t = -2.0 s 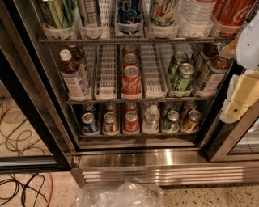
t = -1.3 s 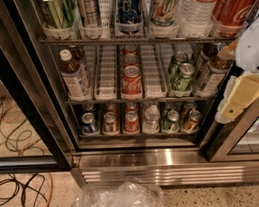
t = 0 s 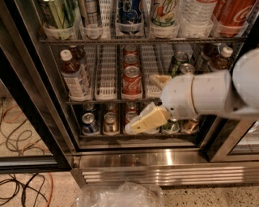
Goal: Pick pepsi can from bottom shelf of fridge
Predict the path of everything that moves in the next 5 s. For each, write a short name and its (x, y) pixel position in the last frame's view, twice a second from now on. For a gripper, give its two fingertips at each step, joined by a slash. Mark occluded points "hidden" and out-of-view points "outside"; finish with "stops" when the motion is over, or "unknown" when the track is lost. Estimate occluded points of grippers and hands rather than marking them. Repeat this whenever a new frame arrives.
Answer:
robot gripper: (127, 130)/(150, 77) (119, 124)/(147, 72) (114, 123)/(144, 73) (115, 126)/(153, 92) (123, 133)/(165, 113) (134, 127)/(178, 114) (132, 126)/(176, 112) (113, 134)/(164, 108) (103, 136)/(158, 105) (103, 137)/(156, 105) (106, 146)/(153, 112)

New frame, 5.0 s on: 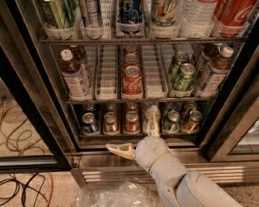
robot gripper: (106, 146)/(153, 112) (109, 153)/(151, 121) (108, 157)/(146, 126) (104, 161)/(141, 129) (101, 164)/(135, 133) (97, 165)/(131, 134) (87, 167)/(122, 135) (84, 169)/(120, 140) (81, 168)/(118, 140) (76, 164)/(115, 140) (76, 163)/(116, 140)

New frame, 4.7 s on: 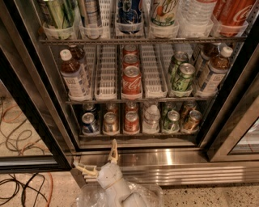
robot gripper: (74, 163)/(115, 140) (77, 163)/(117, 140) (80, 164)/(120, 139) (81, 164)/(120, 138) (78, 162)/(117, 136) (75, 161)/(114, 134) (75, 157)/(110, 134) (80, 150)/(103, 135) (81, 148)/(101, 135) (79, 150)/(103, 134) (77, 148)/(103, 130)

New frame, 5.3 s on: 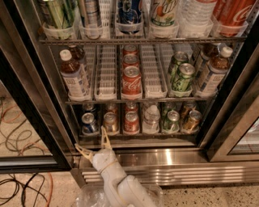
robot gripper: (76, 145)/(102, 127) (75, 140)/(101, 123) (73, 137)/(99, 119) (71, 135)/(97, 117) (70, 135)/(97, 117) (70, 135)/(96, 118) (72, 135)/(96, 118) (78, 133)/(102, 120) (77, 134)/(101, 119) (76, 132)/(100, 118) (78, 127)/(97, 116)

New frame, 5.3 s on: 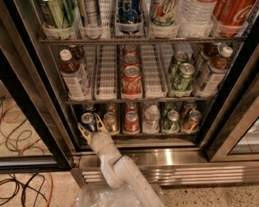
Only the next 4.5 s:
blue Pepsi can: (89, 123) (89, 123) (89, 123) (90, 125) (89, 127) (87, 129) (91, 135) (96, 143) (101, 151) (105, 160)
blue Pepsi can: (91, 112) (91, 112) (91, 112) (91, 112) (90, 113) (90, 115) (90, 119) (89, 122) stops
robot gripper: (79, 124)/(96, 114) (79, 123)/(95, 114) (79, 123)/(95, 114) (79, 125)/(95, 116) (78, 128)/(93, 117) (75, 130)/(91, 118) (79, 137)/(94, 123) (86, 147)/(99, 132) (91, 156)/(103, 140) (95, 165)/(106, 148)

